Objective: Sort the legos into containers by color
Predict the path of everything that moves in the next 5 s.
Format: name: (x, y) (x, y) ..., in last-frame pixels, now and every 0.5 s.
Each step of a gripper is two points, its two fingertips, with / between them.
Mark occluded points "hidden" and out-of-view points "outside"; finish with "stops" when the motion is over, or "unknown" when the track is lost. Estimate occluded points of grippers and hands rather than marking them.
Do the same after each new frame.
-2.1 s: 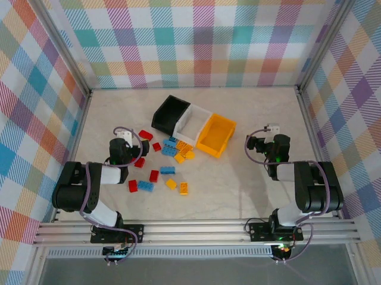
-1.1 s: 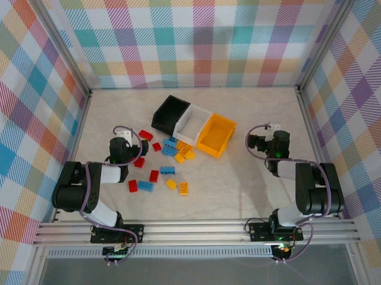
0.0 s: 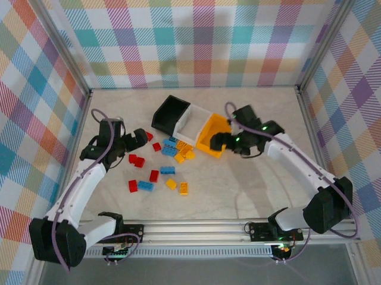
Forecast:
long yellow brick: (184, 188) (184, 188) (184, 188) (185, 188) (191, 181) (209, 147) (214, 138) (212, 140) stops
robot's left gripper: (123, 145)/(143, 136) (127, 169)/(145, 159) (127, 171)/(145, 160) (127, 173)/(145, 162) (126, 173)/(145, 163) (128, 173)/(146, 162) (129, 172)/(147, 161) (129, 172)/(147, 160) (127, 172)/(145, 161) (118, 178)/(136, 164) (116, 179)/(134, 165)
robot's right gripper: (213, 147)/(232, 150) (190, 192)/(208, 187) (179, 193)/(194, 188) (178, 191)/(190, 187) (186, 189)/(192, 186) (207, 143)/(214, 143) (209, 136)/(216, 136) (208, 135)/(218, 135) (185, 168)/(195, 163) (174, 191)/(183, 184) (169, 188)/(179, 180)

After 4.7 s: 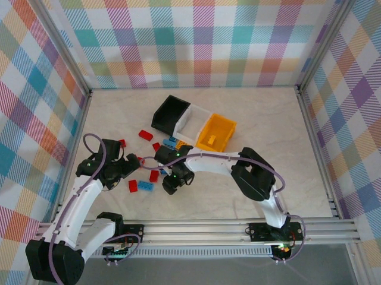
small yellow brick: hidden (171, 184) hidden hidden hidden (219, 141) (219, 141) (219, 141) (219, 141) (219, 141) hidden
long red brick: (120, 144) (120, 144) (120, 144) (120, 144) (120, 144) (120, 144) (120, 144) (120, 144) (120, 144) (119, 145) (140, 127)
robot's left gripper: (117, 178)/(135, 165) (115, 180)/(134, 166) (116, 180)/(134, 166) (117, 175)/(136, 161) (116, 171)/(135, 158) (112, 171)/(131, 156) (106, 158)/(124, 146) (111, 153)/(129, 145) (113, 152)/(127, 146) (114, 148)/(125, 143) (120, 145)/(128, 141)
robot's right gripper: (171, 190)/(181, 182) (171, 187)/(179, 179) (176, 183)/(180, 179) (198, 144)/(203, 142) (211, 137)/(218, 137) (209, 136)/(220, 136) (199, 138)/(210, 137) (199, 141)/(211, 141) (197, 143)/(209, 142) stops

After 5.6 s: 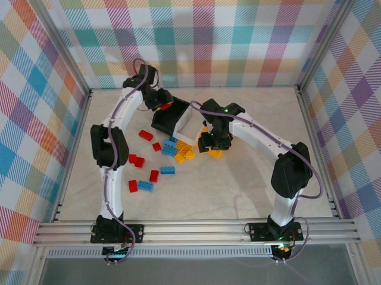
long red brick: (165, 105) (174, 117) (176, 117) (176, 117) (176, 117) (176, 117) (176, 117) (176, 117) (176, 117) (175, 114) (175, 112)
long red brick: (146, 135) (146, 135) (146, 135) (146, 135) (146, 135) (146, 135) (144, 136) (143, 137) (145, 130) (153, 127) (161, 124)
robot's left gripper: (161, 106)/(169, 102) (165, 117)/(176, 112) (156, 113)/(170, 106) (135, 136)/(154, 128) (134, 137)/(153, 135) (137, 134)/(154, 135) (138, 134)/(153, 136) (138, 138)/(150, 139) (139, 125)/(152, 123) (160, 106)/(172, 103) (163, 114)/(178, 108)
robot's right gripper: (204, 151)/(216, 150) (206, 156)/(218, 155) (204, 156)/(216, 155) (202, 160)/(214, 159) (204, 160)/(216, 160) (204, 161)/(216, 159) (201, 158)/(213, 157) (200, 160)/(212, 158) (201, 162)/(213, 161) (204, 161)/(217, 159) (204, 161)/(216, 159)

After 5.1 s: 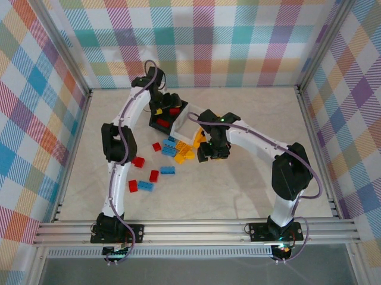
long blue brick: (168, 170) (168, 170) (168, 170) (167, 169) hidden hidden hidden (192, 129) (194, 129) hidden hidden
small red brick: (133, 159) (133, 159) (133, 159) (133, 159) (133, 159) (133, 159) (133, 159) (133, 159) (133, 159) (132, 159) (134, 149)
robot's left gripper: (162, 112)/(178, 106) (143, 130)/(161, 125) (124, 155)/(143, 147) (121, 161)/(140, 152) (121, 161)/(139, 153) (121, 160)/(138, 152) (123, 163)/(140, 155) (124, 163)/(139, 157) (125, 159)/(137, 153) (126, 162)/(136, 158) (129, 154)/(135, 151)
robot's right gripper: (203, 161)/(215, 159) (177, 182)/(184, 172) (168, 179)/(170, 167) (166, 173)/(168, 162) (163, 169)/(165, 163) (169, 139)/(173, 134) (190, 117)/(195, 116) (187, 121)/(197, 119) (183, 128)/(193, 125) (185, 136)/(196, 133) (186, 140)/(196, 136)

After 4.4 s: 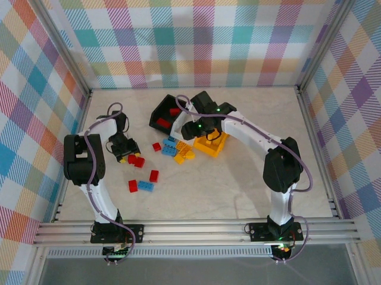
small red brick: (132, 159) (130, 158) (148, 112) (170, 109) (171, 115) stops
small red brick: (139, 162) (140, 163) (140, 163) (140, 163) (140, 163) (140, 163) (140, 163) (140, 163) (138, 163) (153, 134) (164, 113)
robot's left gripper: (126, 160)/(136, 156) (128, 160)/(134, 157) (145, 114)/(151, 110) (168, 110)/(173, 106) (166, 111)/(176, 103) (141, 134)/(155, 130) (133, 163)/(148, 162) (132, 165)/(145, 164) (136, 166)/(143, 165) (144, 130)/(151, 129) (164, 115)/(170, 113)
robot's right gripper: (185, 136)/(196, 132) (185, 139)/(195, 135) (192, 144)/(203, 140) (195, 145)/(206, 141) (195, 147)/(206, 143) (194, 154)/(205, 150) (194, 160)/(205, 156) (196, 158)/(207, 154) (194, 156)/(205, 152) (193, 158)/(204, 154) (195, 160)/(206, 155)

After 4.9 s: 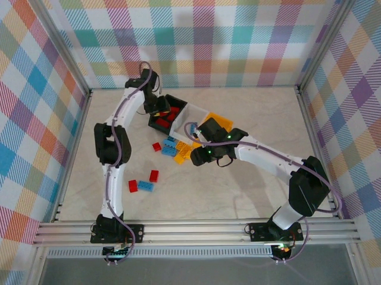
small red brick: (154, 176) (154, 176) (154, 176) (154, 176) (154, 176) (157, 170) (160, 163) (163, 147) (168, 116) (165, 119) (163, 118)
robot's left gripper: (162, 114)/(167, 112) (165, 117)/(171, 114) (163, 118)/(172, 114) (145, 135)/(158, 132) (148, 172)/(161, 171) (151, 175)/(162, 174) (153, 177)/(158, 177) (164, 139)/(168, 139) (167, 114)/(171, 113) (165, 118)/(173, 116) (147, 123)/(157, 121)
robot's right gripper: (195, 160)/(206, 155) (196, 160)/(207, 155) (194, 162)/(204, 157) (184, 169)/(195, 164) (189, 165)/(201, 162) (193, 167)/(205, 163) (193, 167)/(205, 163) (196, 164)/(208, 160) (201, 159)/(214, 155) (200, 159)/(213, 155) (172, 186)/(178, 175)

